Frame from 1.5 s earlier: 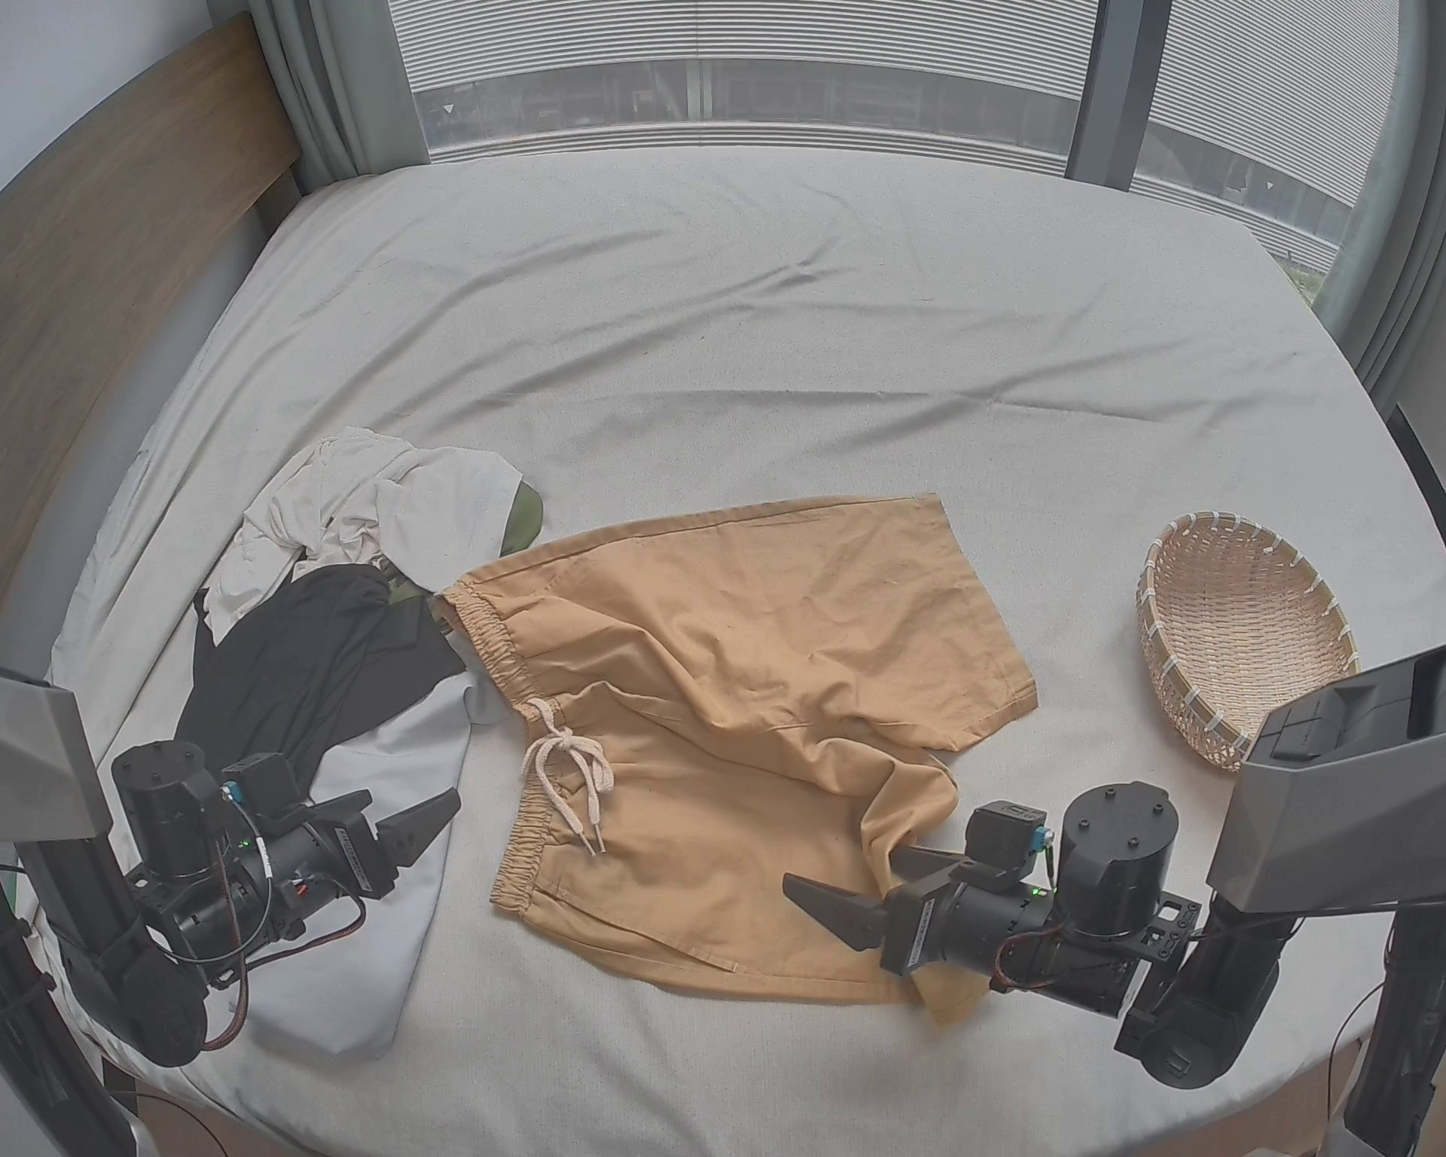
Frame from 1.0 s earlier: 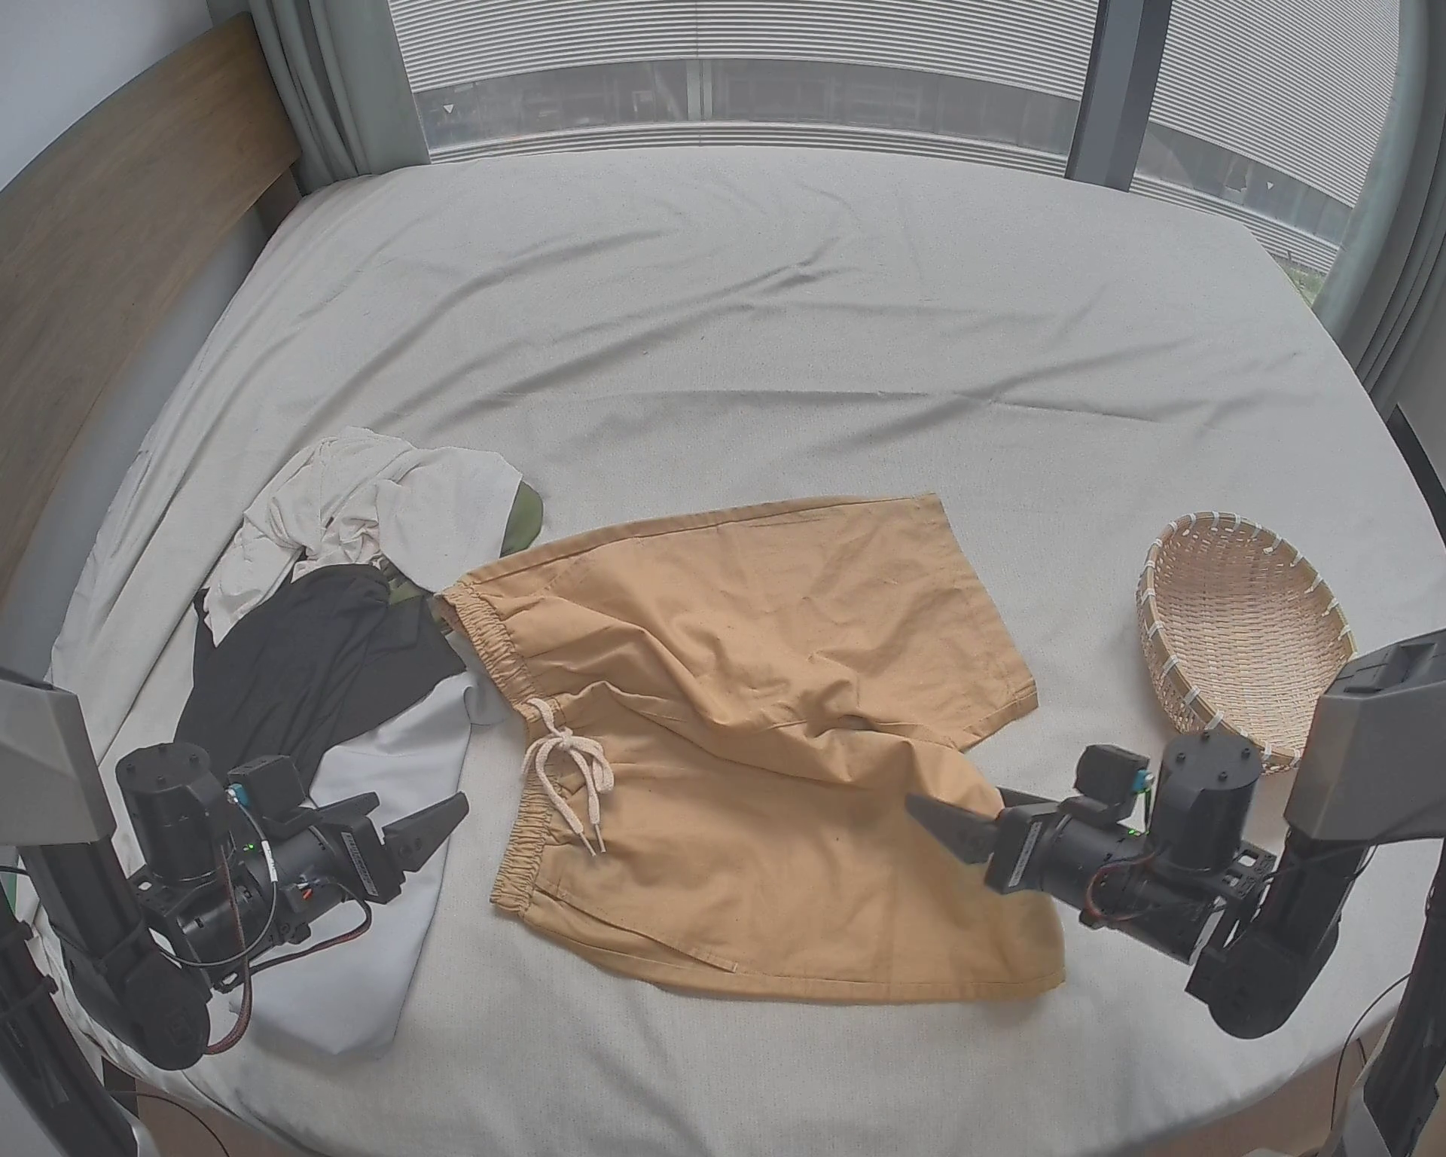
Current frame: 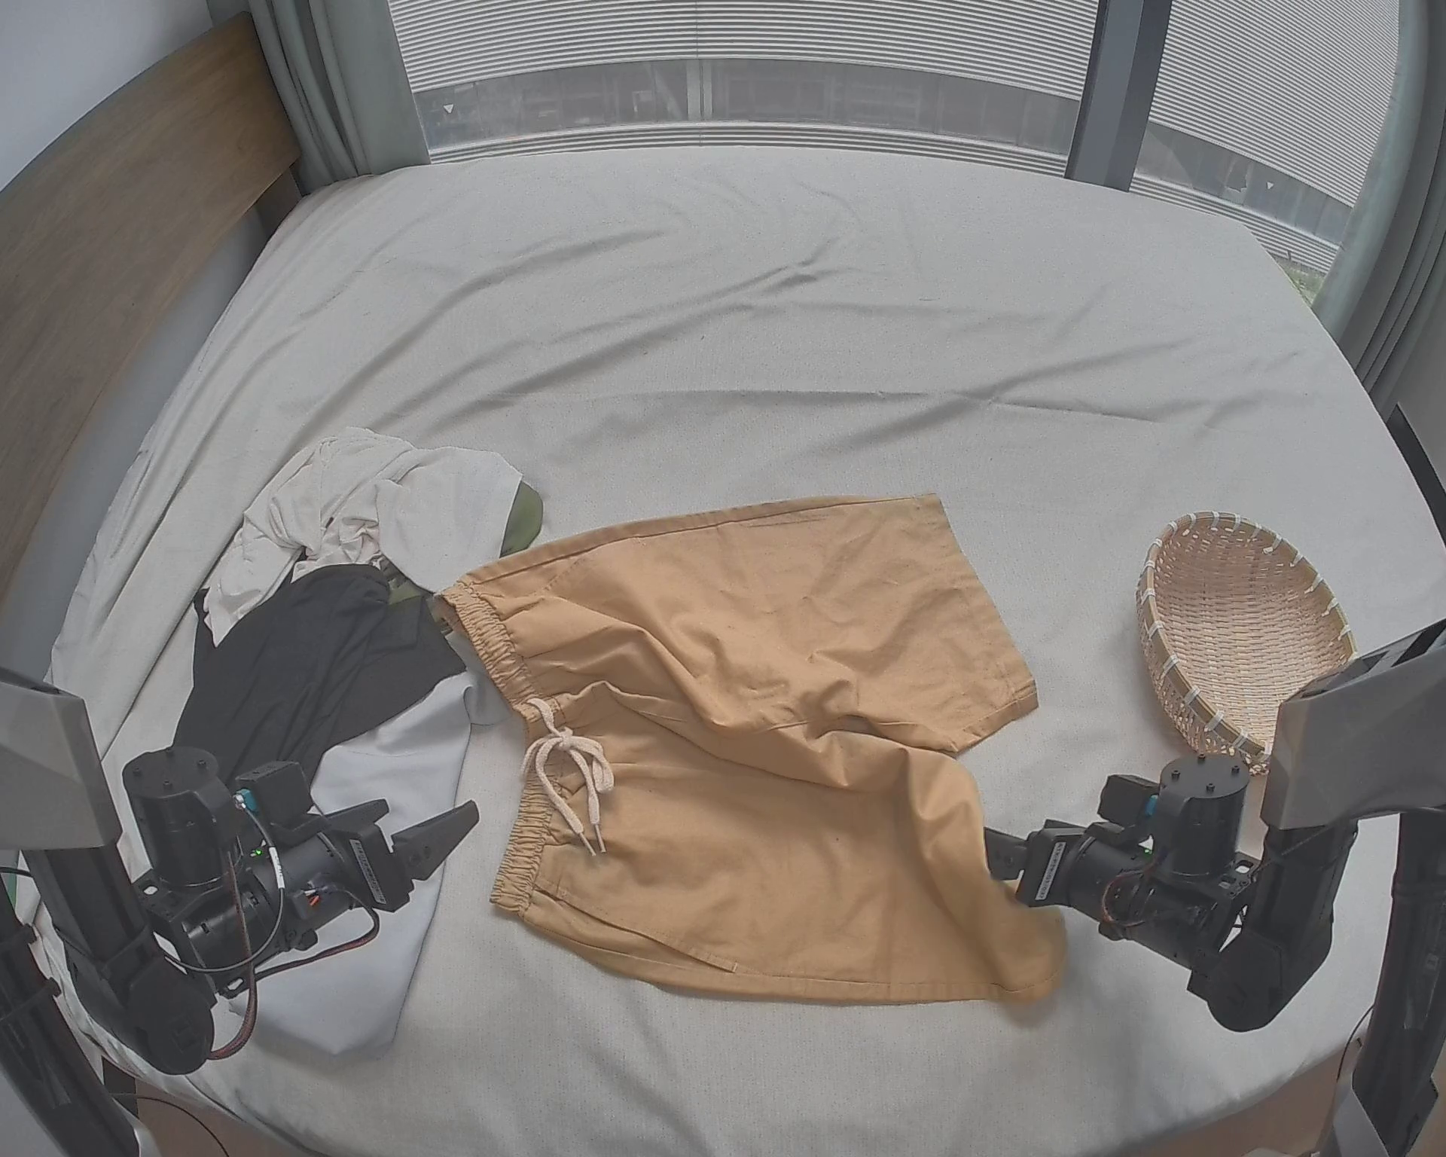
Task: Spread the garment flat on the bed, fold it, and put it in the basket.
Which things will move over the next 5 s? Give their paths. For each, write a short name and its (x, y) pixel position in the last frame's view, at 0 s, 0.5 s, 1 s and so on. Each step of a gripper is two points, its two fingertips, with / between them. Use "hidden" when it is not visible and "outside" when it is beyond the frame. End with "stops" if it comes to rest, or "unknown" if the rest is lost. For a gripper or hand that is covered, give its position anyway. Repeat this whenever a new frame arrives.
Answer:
robot's left gripper: (386, 803)/(471, 809) (383, 810)/(468, 815) (384, 815)/(470, 821) (385, 817)/(471, 823) (384, 824)/(470, 830) (386, 822)/(471, 829) (386, 822)/(472, 829) (386, 825)/(471, 832) (388, 829)/(474, 837) stops
robot's right gripper: (958, 825)/(1042, 824) (886, 870)/(977, 854) (867, 860)/(958, 846) (863, 790)/(952, 784) (888, 792)/(976, 790) (903, 884)/(993, 872) (868, 880)/(944, 877) (902, 860)/(906, 860) (899, 800)/(973, 802) (859, 769)/(945, 769) (814, 789)/(903, 782)

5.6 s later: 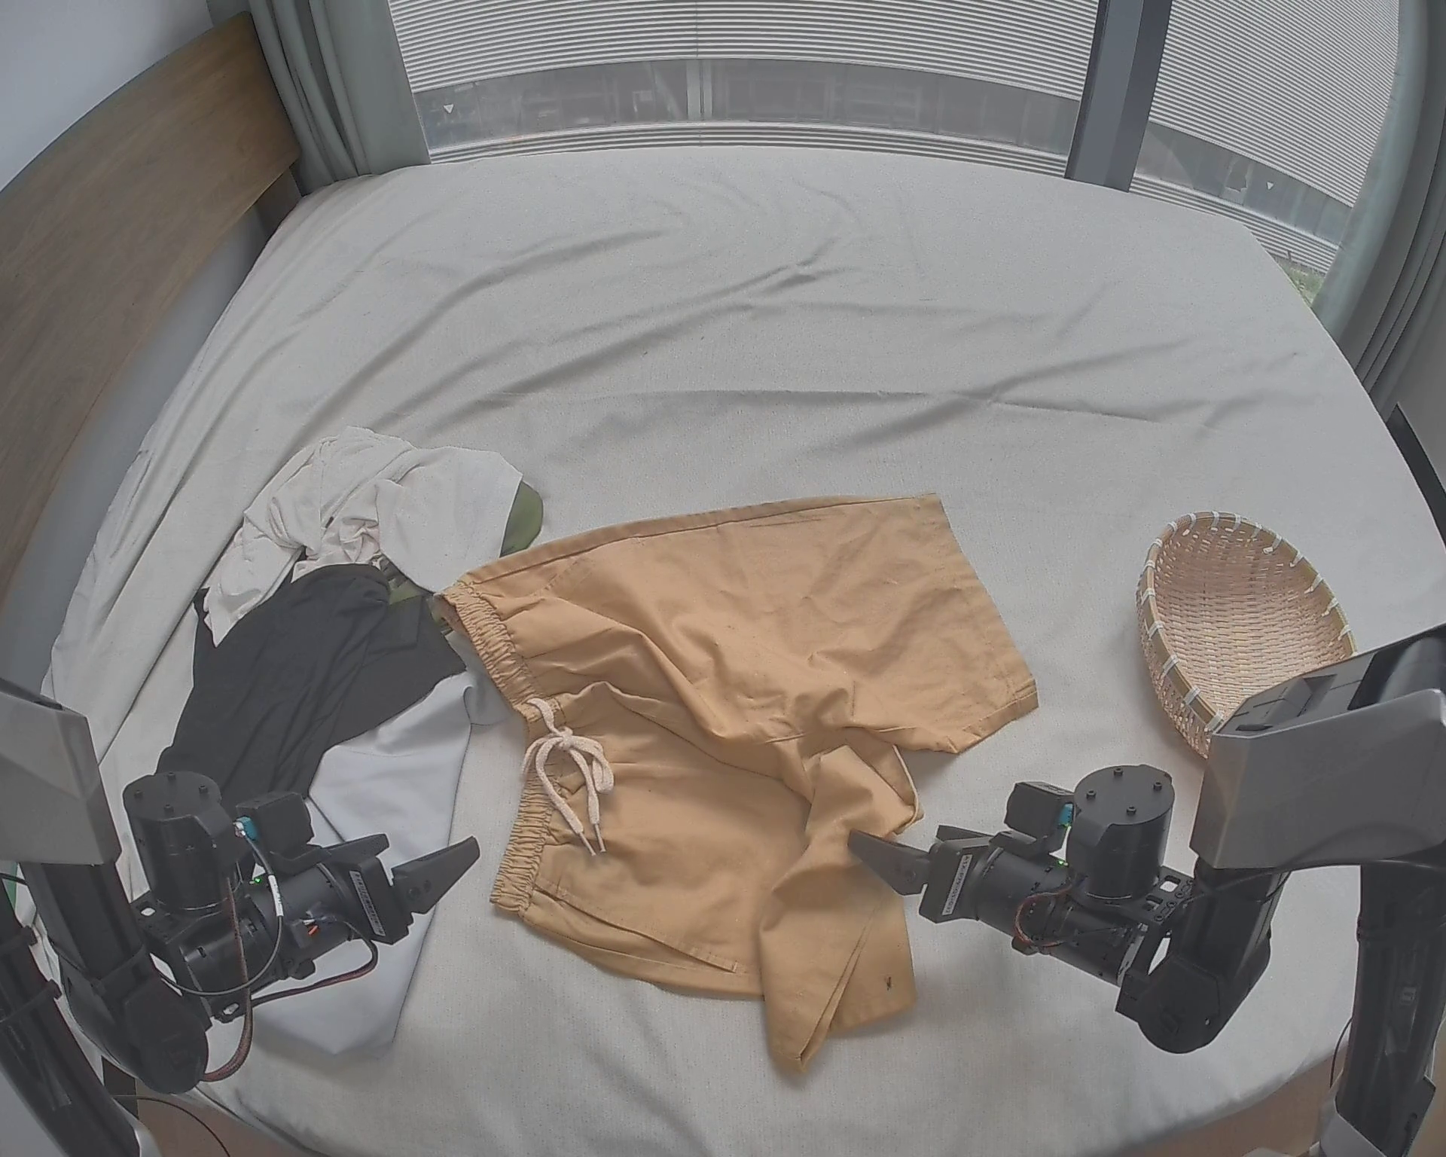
tan drawstring shorts: (739, 739) (739, 739) (737, 739) (735, 739) (737, 739) (748, 744) (761, 748) (771, 747) stops
robot's left gripper: (387, 839)/(473, 847) (387, 843)/(473, 851) (387, 844)/(473, 851) (387, 846)/(473, 854) (387, 851)/(473, 858) (389, 852)/(475, 859) (390, 854)/(476, 861) (390, 855)/(476, 862) (392, 859)/(478, 866) (393, 865)/(479, 872) (418, 882)/(502, 884)
robot's right gripper: (857, 829)/(944, 825) (902, 821)/(987, 818) (880, 822)/(968, 808) (815, 788)/(902, 772) (866, 776)/(871, 775) (977, 787)/(982, 787) (1067, 756)/(1071, 756) (1064, 700)/(1068, 701) (1033, 655)/(1103, 667) (1059, 708)/(1144, 724) (1061, 796)/(1145, 805)

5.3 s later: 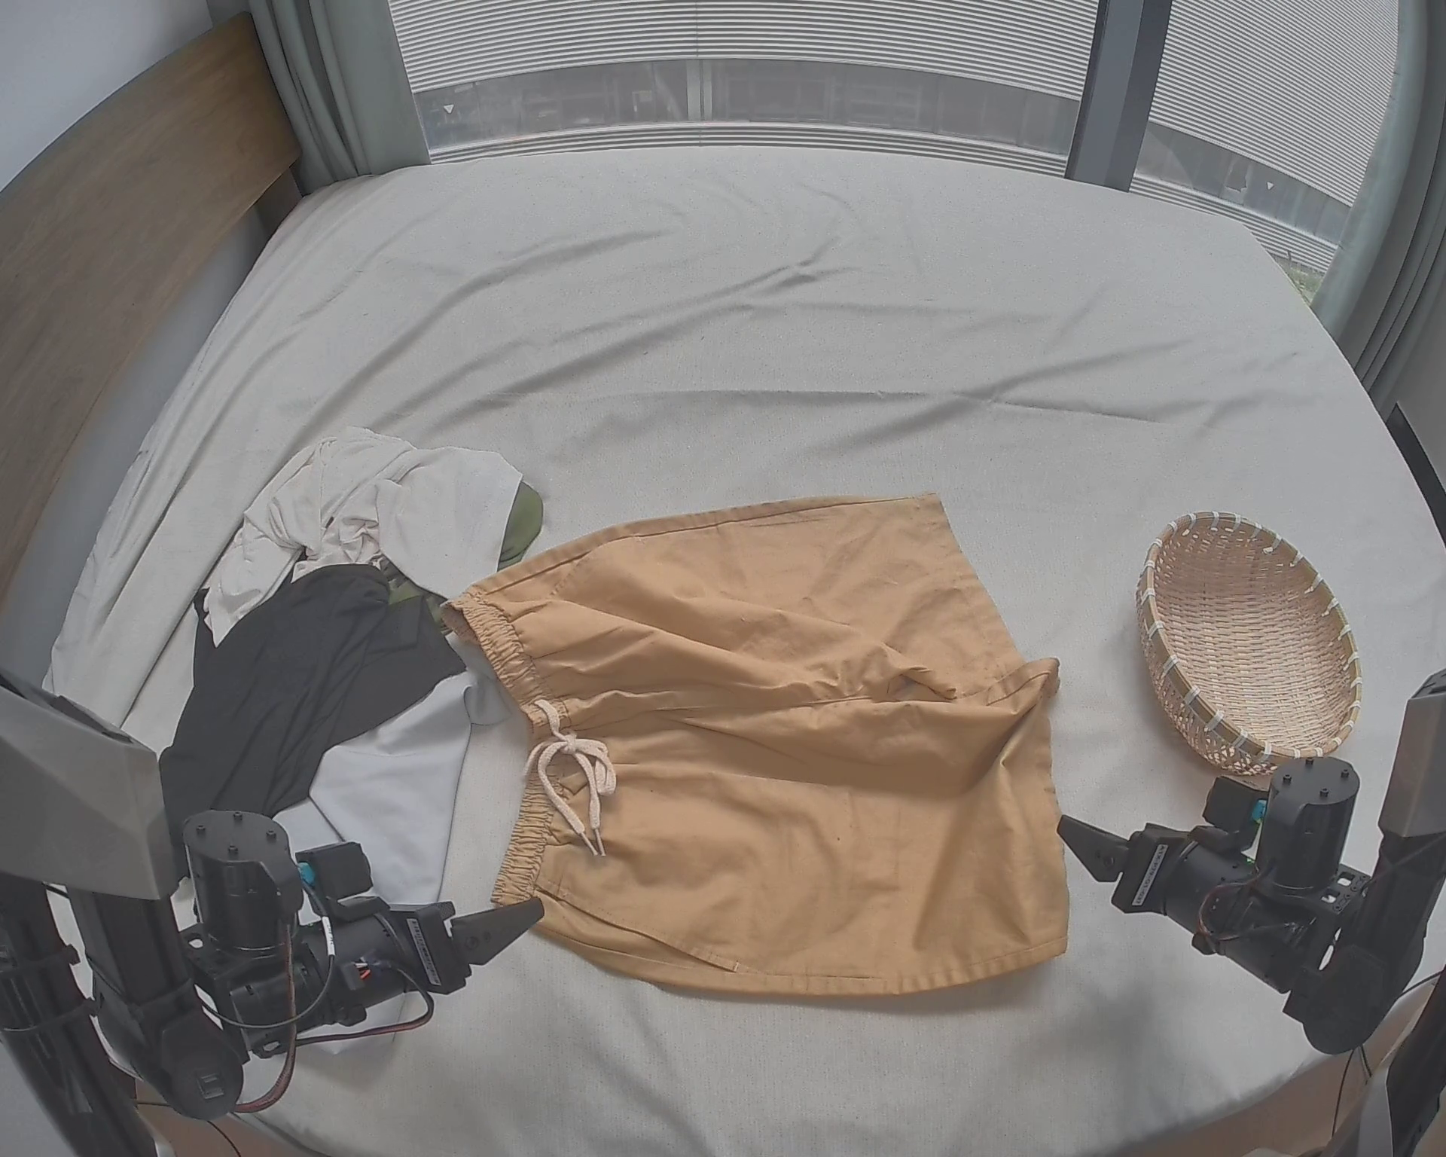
tan drawstring shorts: (775, 746) (775, 746) (775, 746) (761, 754) (753, 759) (749, 762) (750, 765) (752, 766) (750, 782) (748, 784) (742, 728)
robot's left gripper: (454, 910)/(539, 910) (478, 909)/(563, 906) (525, 878)/(540, 877) (487, 882)/(494, 881) (436, 873)/(443, 872) (434, 868)/(441, 867) (434, 867)/(440, 866) (435, 873)/(442, 872) (425, 930)/(432, 930) (426, 916)/(432, 916) (390, 791)/(396, 790)
robot's right gripper: (1068, 819)/(1150, 826) (1067, 832)/(1150, 838) (1065, 828)/(1148, 835) (1061, 836)/(1143, 844) (1014, 886)/(1094, 901) (978, 944)/(1064, 955) (1015, 965)/(1019, 965) (1051, 970)/(1056, 970) (1068, 982)/(1073, 981) (1064, 972)/(1068, 972) (1116, 792)/(1119, 792)

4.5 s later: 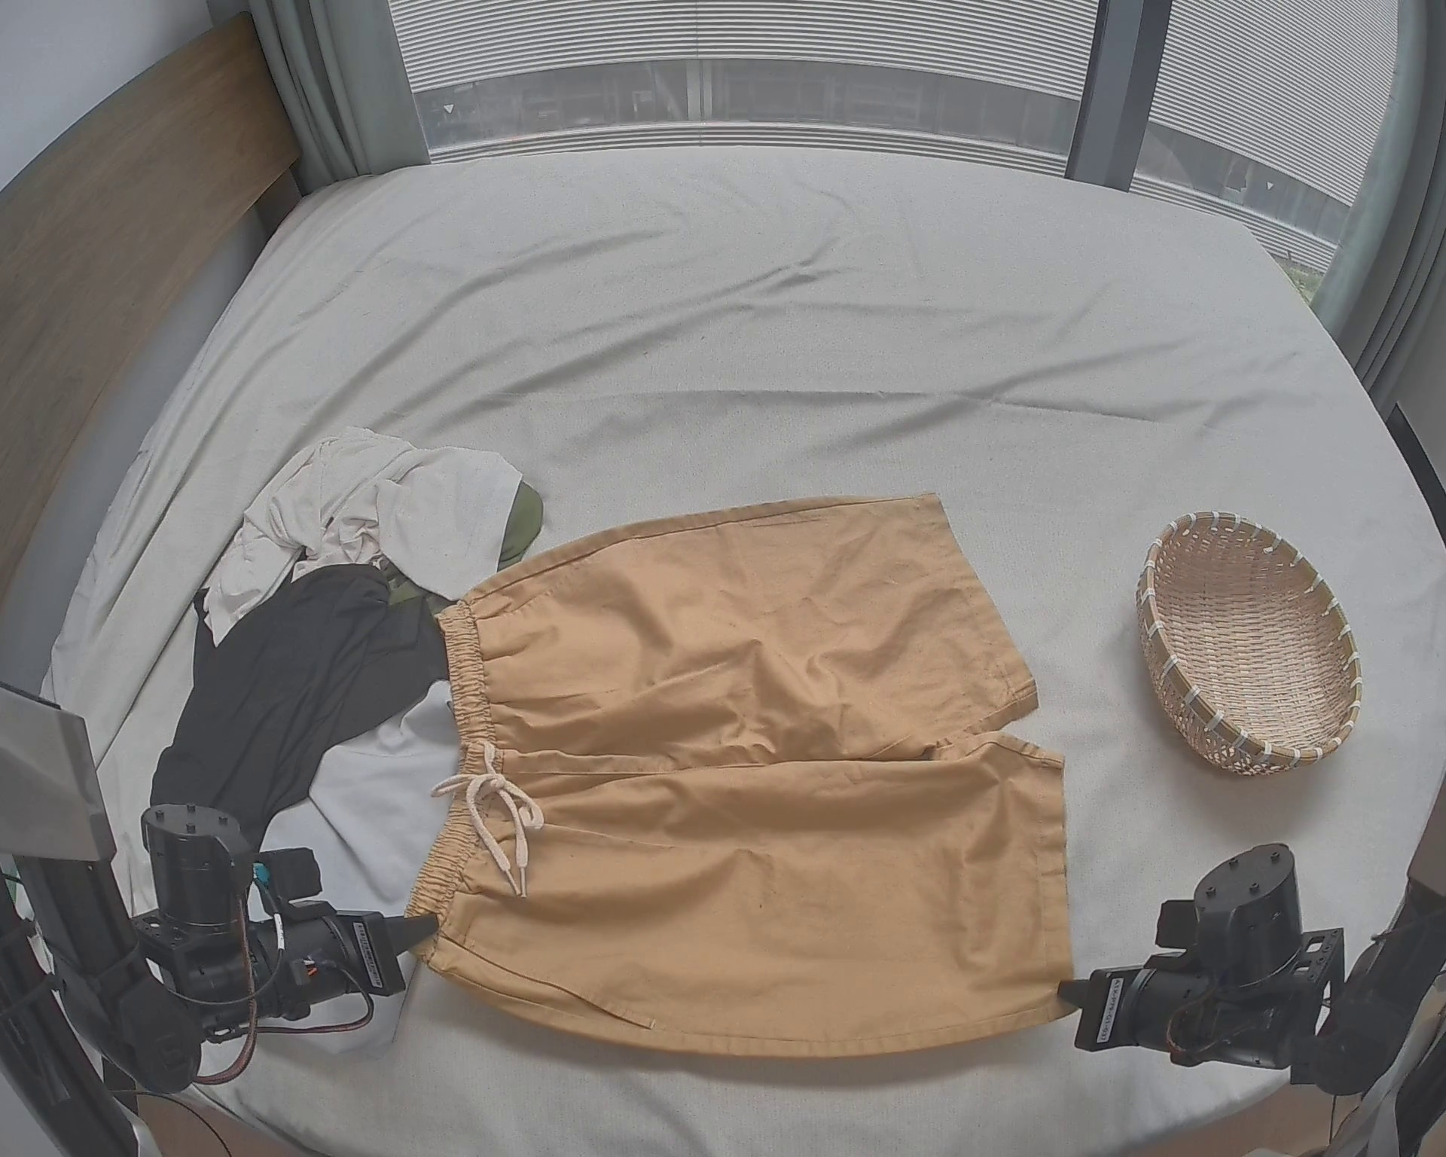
tan drawstring shorts: (748, 784) (742, 728) (739, 674) (748, 654) (753, 651) (754, 646) (754, 641) (750, 641) (732, 648) stops
robot's left gripper: (426, 916)/(432, 916) (390, 791)/(396, 790) (360, 687)/(365, 685) (368, 692)/(373, 689) (376, 703)/(381, 700) (385, 660)/(390, 655) (409, 639)/(413, 634) (406, 639)/(437, 603) (385, 652)/(439, 589) (415, 740)/(492, 703) (429, 785)/(515, 763)
robot's right gripper: (1064, 972)/(1068, 972) (1116, 792)/(1119, 792) (1123, 644)/(1126, 646) (1110, 557)/(1113, 560) (1078, 505)/(1081, 507) (1035, 475)/(1038, 477) (1018, 467)/(1022, 469) (1009, 456)/(1023, 466) (985, 479)/(1054, 528) (991, 640)/(1060, 674) (958, 729)/(1028, 757)

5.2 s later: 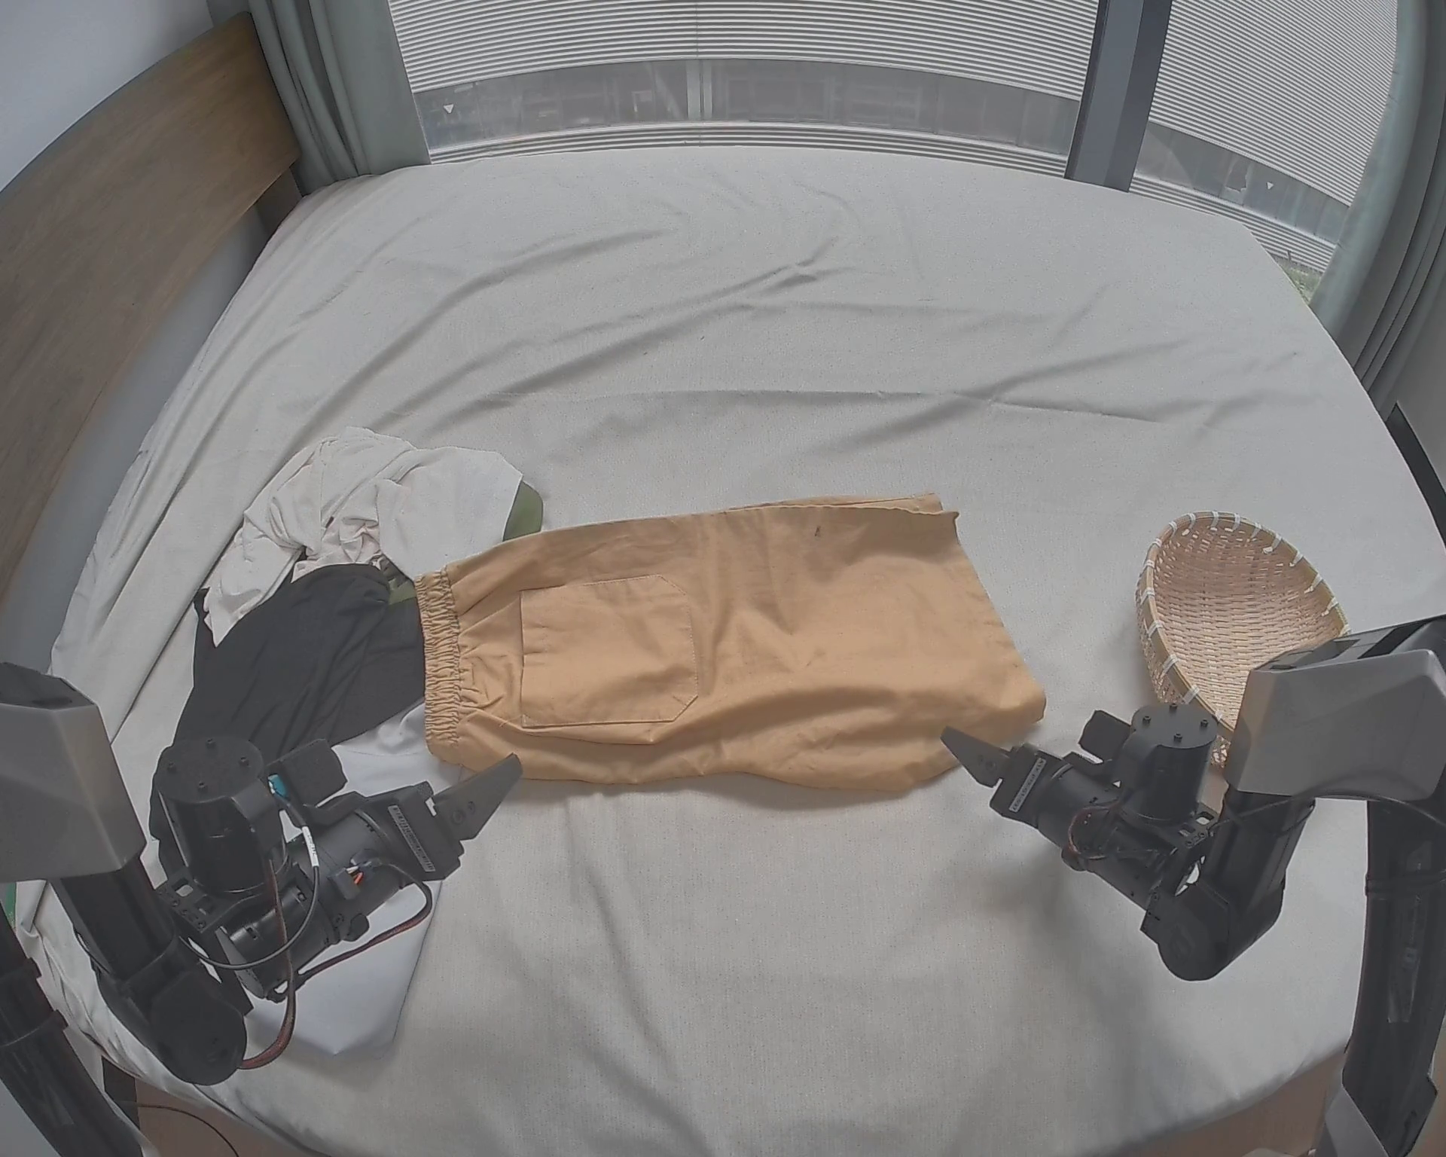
tan drawstring shorts: (732, 648) (732, 648) (732, 648) (771, 677) (835, 720) (844, 738) (843, 741) (843, 741) (822, 755) (765, 784) (742, 798)
robot's left gripper: (429, 786)/(515, 764) (427, 789)/(513, 767) (423, 798)/(509, 775) (416, 805)/(501, 781) (439, 803)/(522, 778) (476, 806)/(556, 777) (531, 787)/(609, 755) (564, 765)/(629, 739) (573, 774)/(584, 769) (477, 825)/(488, 821) (462, 805)/(472, 802)
robot's right gripper: (948, 723)/(1019, 751) (912, 662)/(979, 702) (942, 670)/(946, 673) (1009, 693)/(1014, 695) (1090, 749)/(1094, 751) (1064, 776)/(1124, 799) (1074, 788)/(1143, 812) stops

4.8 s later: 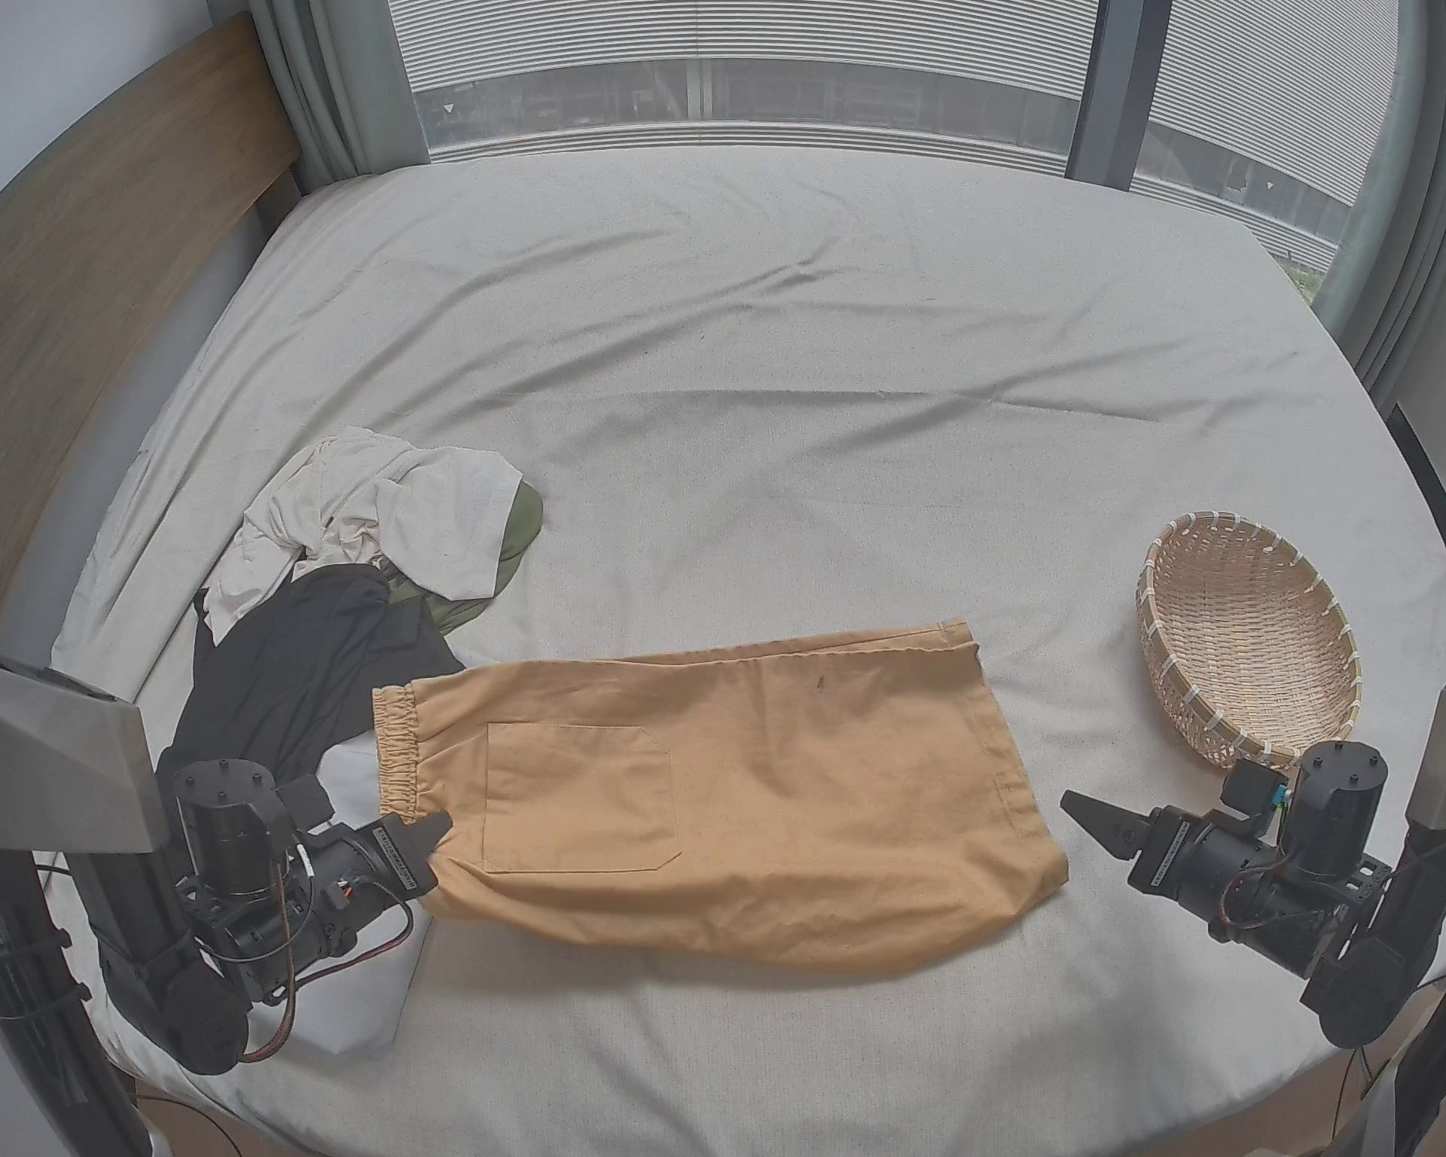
tan drawstring shorts: (723, 800) (770, 794) (814, 790) (856, 787) (875, 793) stops
robot's left gripper: (437, 819)/(448, 815) (566, 763)/(578, 761) (746, 736)/(760, 735) (867, 749)/(881, 750) (889, 770)/(903, 771) (852, 764)/(957, 771) (704, 798)/(807, 804) (546, 823)/(642, 823) (473, 818)/(567, 818) (446, 812)/(543, 813) (436, 804)/(535, 805)
robot's right gripper: (1070, 791)/(1139, 813) (1066, 788)/(1132, 813) (1059, 769)/(1120, 804) (1082, 747)/(1138, 788) (1086, 743)/(1141, 784) (1086, 749)/(1142, 790) (1071, 781)/(1131, 818) (1036, 839)/(1101, 875) (999, 852)/(1068, 885) (953, 845)/(1025, 873) (959, 845)/(973, 849)

